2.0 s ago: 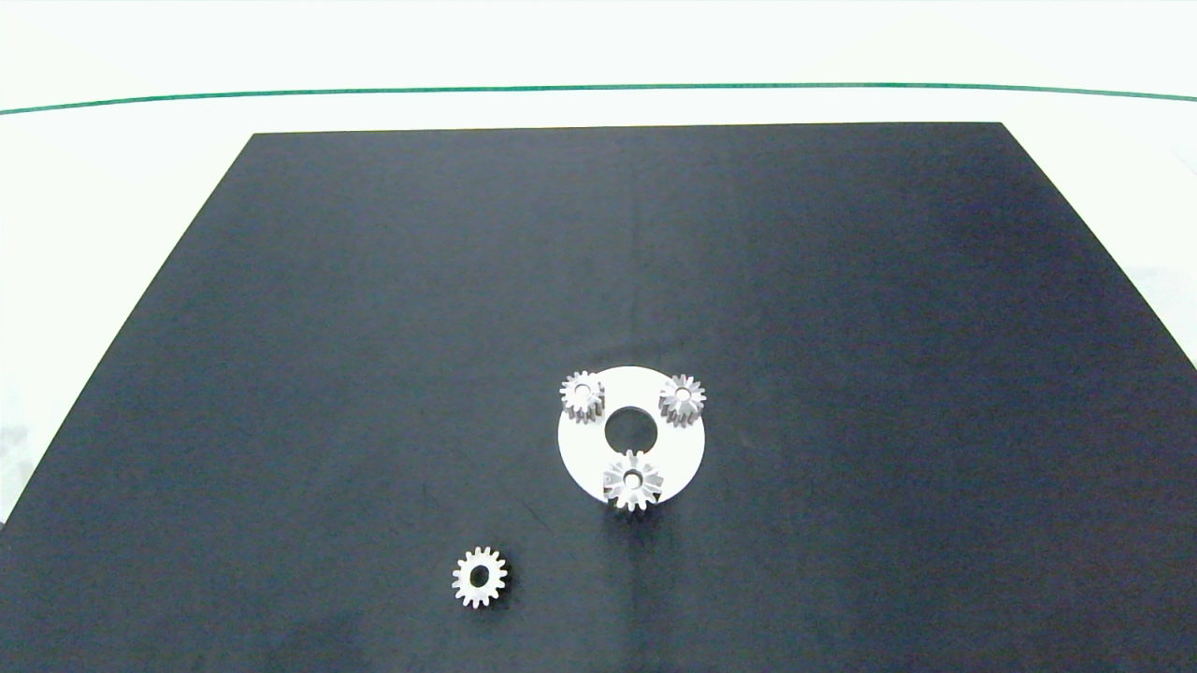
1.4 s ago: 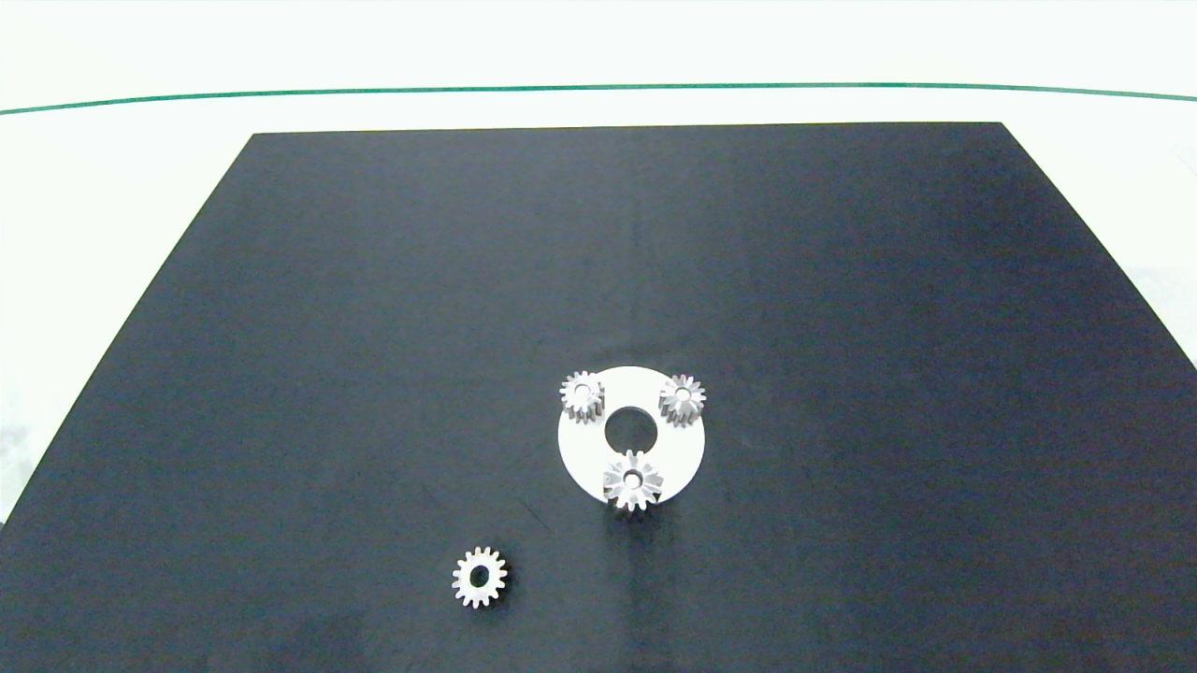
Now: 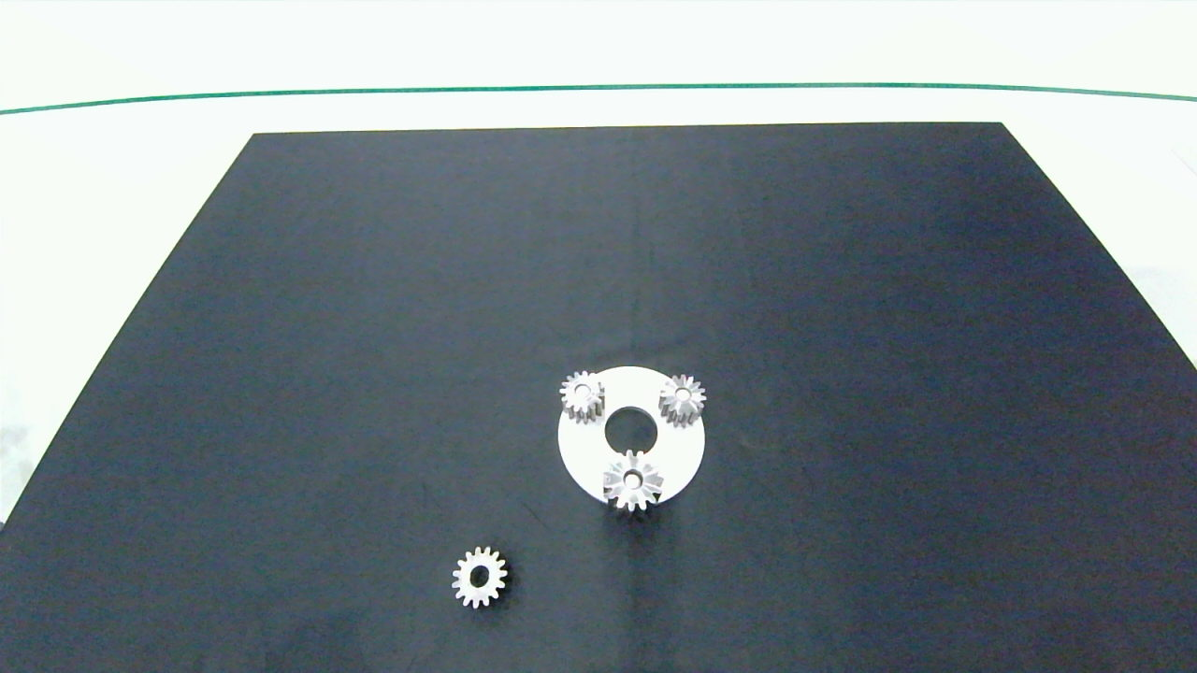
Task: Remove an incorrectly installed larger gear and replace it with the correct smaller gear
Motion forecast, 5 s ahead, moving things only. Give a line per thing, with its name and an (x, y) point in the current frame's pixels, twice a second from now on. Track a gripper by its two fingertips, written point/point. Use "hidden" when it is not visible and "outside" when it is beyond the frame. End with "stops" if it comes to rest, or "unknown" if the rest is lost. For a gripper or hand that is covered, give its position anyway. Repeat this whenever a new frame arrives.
robot's left gripper: outside outside outside outside outside outside outside outside/(18, 477) outside/(97, 492) outside/(114, 493) outside/(121, 494)
robot's right gripper: outside outside outside outside outside outside outside outside (1153, 517)/outside (1127, 531)/outside (1045, 543)/(1161, 495)

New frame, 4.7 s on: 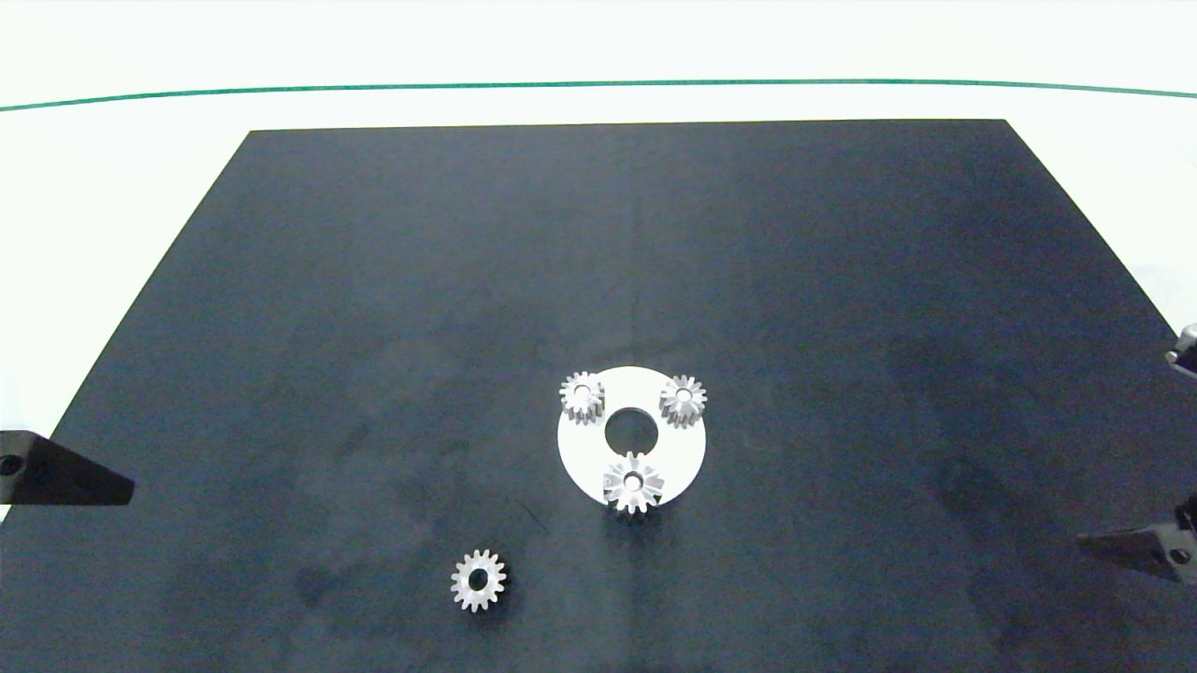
robot's left gripper: outside/(121, 495) outside/(113, 494) outside/(93, 499) outside/(61, 508) outside/(43, 507) outside/(46, 509) outside/(46, 509) outside/(40, 508) outside/(35, 508) outside/(31, 509) outside/(26, 510)
robot's right gripper: (1091, 538)/outside (1033, 539)/(1146, 489) (1018, 507)/(1129, 451) (993, 439)/(1100, 370) (842, 467)/(935, 380) (741, 492)/(832, 403) (724, 524)/(798, 414) (676, 517)/(740, 406) (649, 519)/(711, 411) (624, 518)/(686, 415) (602, 525)/(665, 423)

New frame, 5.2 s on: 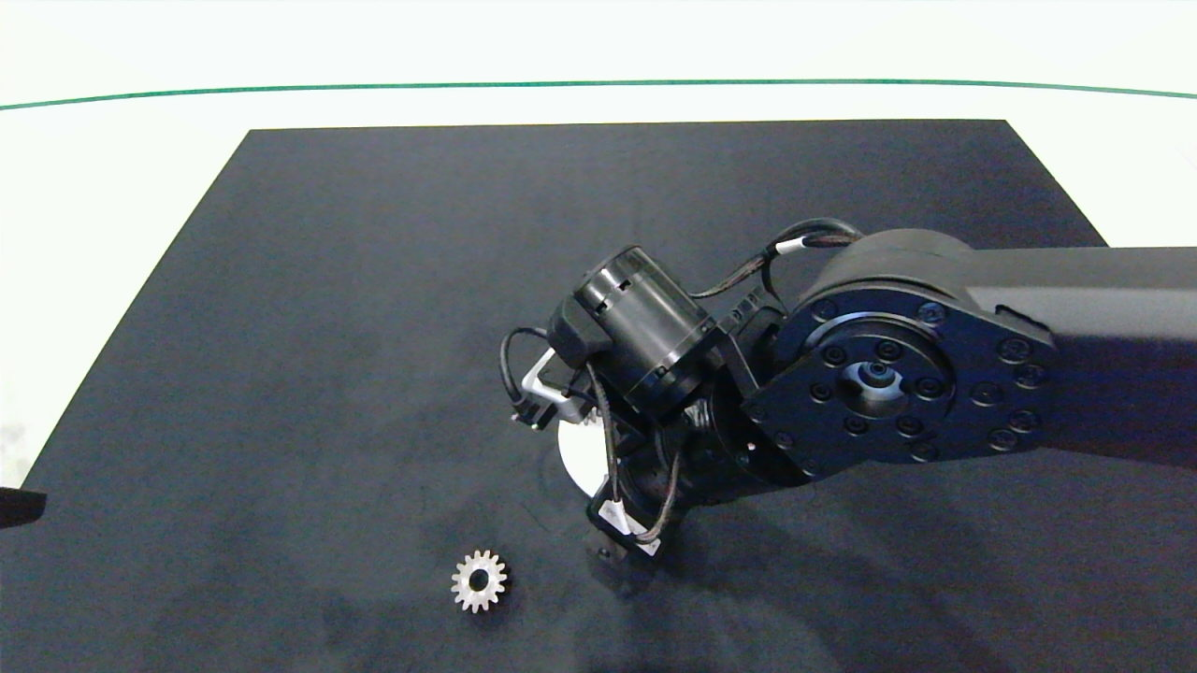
robot's left gripper: outside/(25, 510) outside/(21, 510) outside/(17, 505) outside/(15, 502) outside/(14, 499) outside/(11, 497) outside/(14, 492) outside/(9, 492) outside/(9, 493) outside/(7, 494) outside
robot's right gripper: (595, 527)/(658, 426) (596, 528)/(656, 432) (604, 525)/(656, 440) (609, 516)/(652, 446) (615, 510)/(649, 455) (623, 506)/(647, 466) (634, 499)/(649, 474) (633, 490)/(640, 479) (634, 475)/(634, 475) (661, 483)/(661, 483) (771, 544)/(771, 544)

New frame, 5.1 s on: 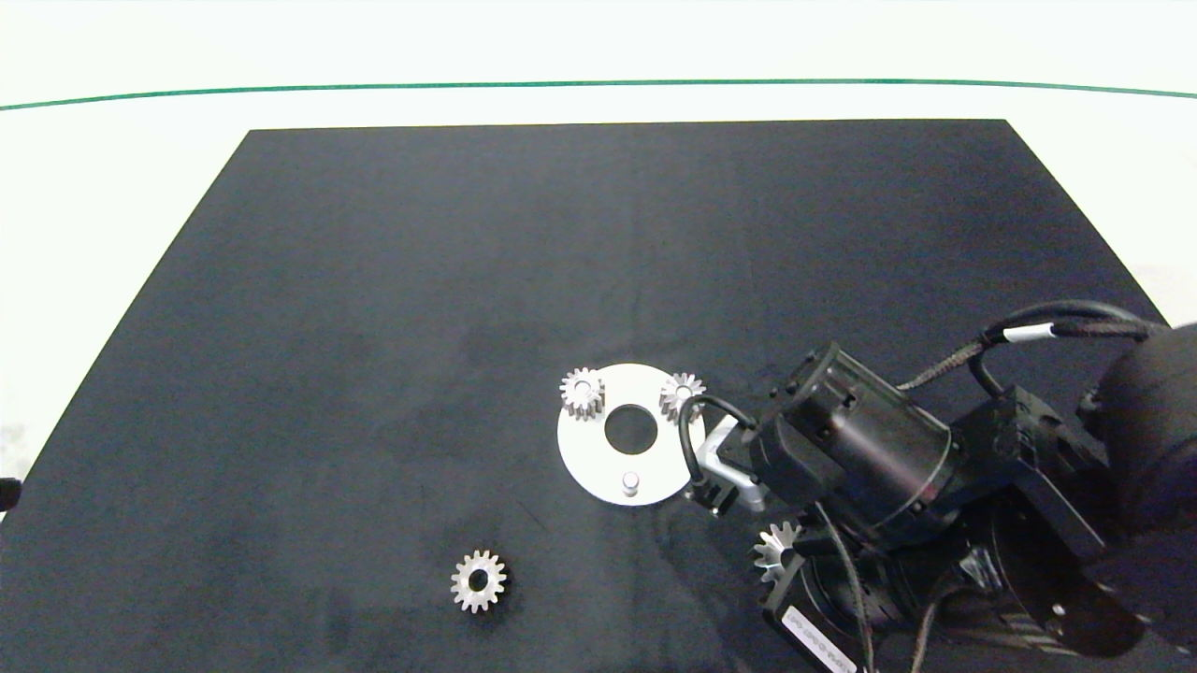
large silver gear: (785, 553) (799, 553) (812, 552) (825, 552) (827, 560) (829, 567) stops
robot's left gripper: outside outside outside outside outside/(1, 501) outside/(3, 501) outside/(13, 505) outside/(71, 538) outside/(100, 561) (204, 512)/(361, 528) (286, 551)/(435, 595)
robot's right gripper: (782, 554)/(782, 554) (832, 578)/(832, 578) (824, 560)/(824, 560) (822, 556)/(822, 556) (826, 563)/(826, 563) (787, 613)/(863, 527) (790, 607)/(867, 520) (877, 529)/(971, 456) (1028, 412)/(1167, 377) (1036, 409)/(1166, 369) (1084, 419)/outside

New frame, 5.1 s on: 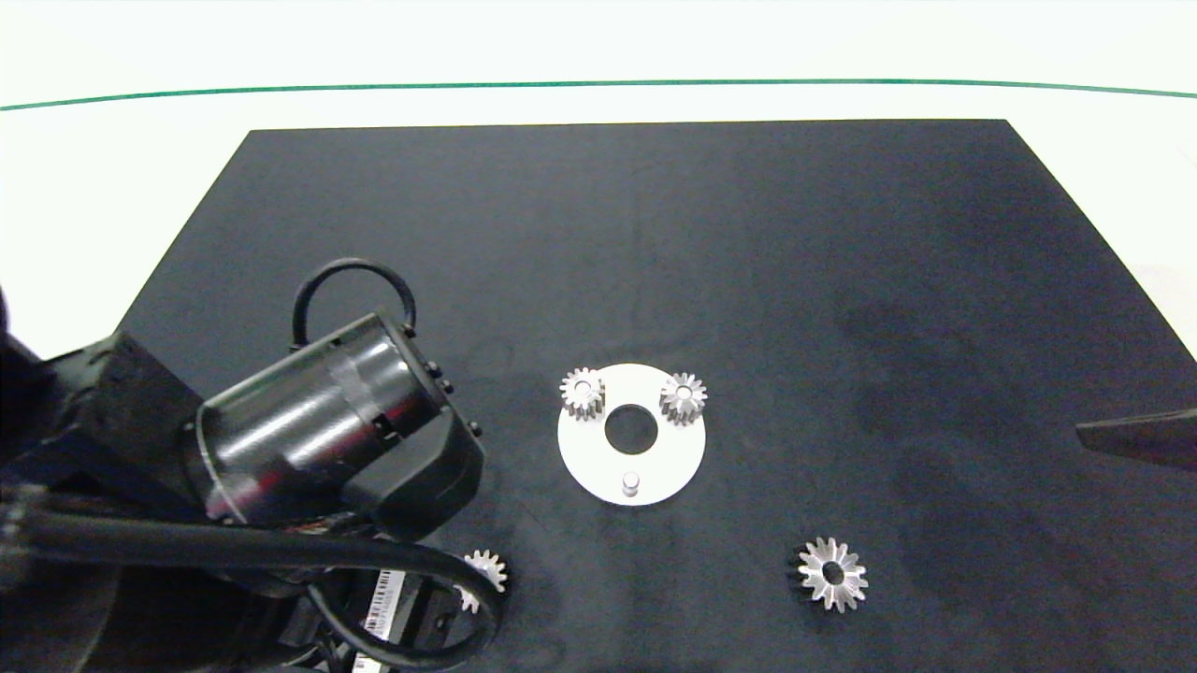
robot's left gripper: (298, 555)/(446, 601) (378, 573)/(520, 593) (414, 582)/(551, 591) (407, 597)/(536, 601) (413, 581)/(537, 584) (421, 582)/(528, 584) (434, 586)/(520, 588) (445, 586)/(513, 587) (452, 589)/(500, 590) (461, 591)/(491, 592) (471, 582)/(491, 584)
robot's right gripper: (1088, 423)/outside (1100, 428)/outside (1114, 428)/outside (1127, 426)/outside stops

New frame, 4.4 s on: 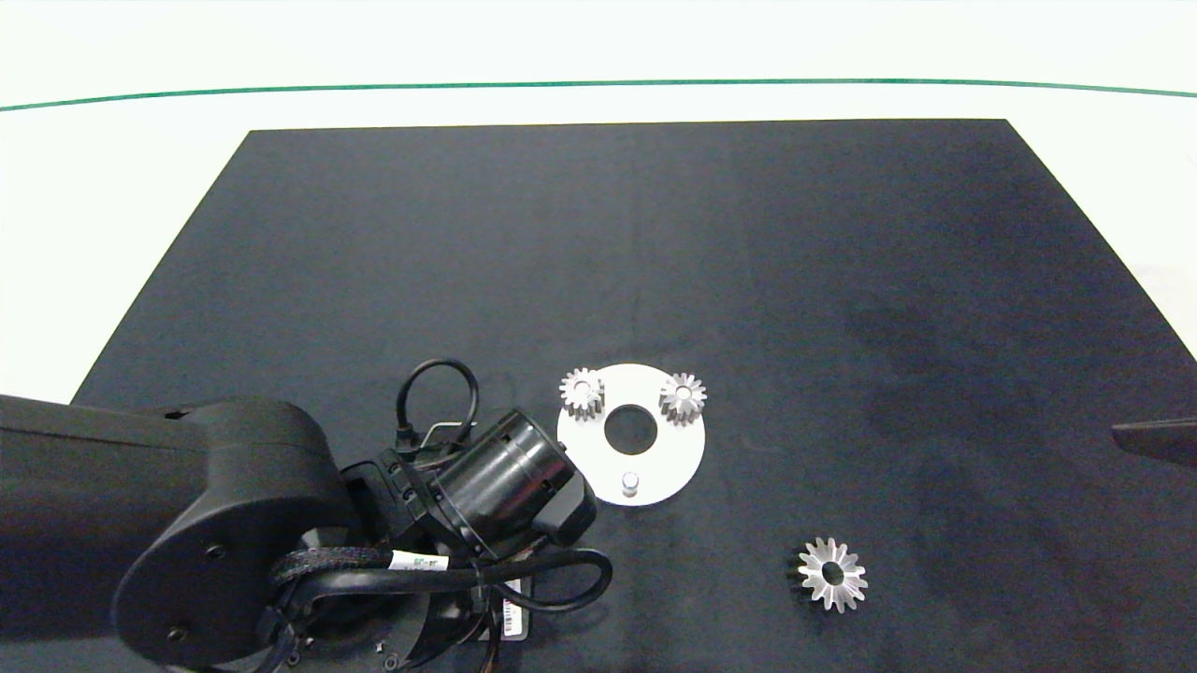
robot's left gripper: (459, 590)/(493, 591) (470, 586)/(490, 588) (478, 541)/(500, 546) (570, 490)/(591, 498) (630, 474)/(650, 483) (619, 476)/(638, 485) (614, 469)/(632, 478) (616, 470)/(634, 479) stops
robot's right gripper: (1128, 426)/outside (1128, 424)/outside (1177, 411)/outside outside outside outside outside stops

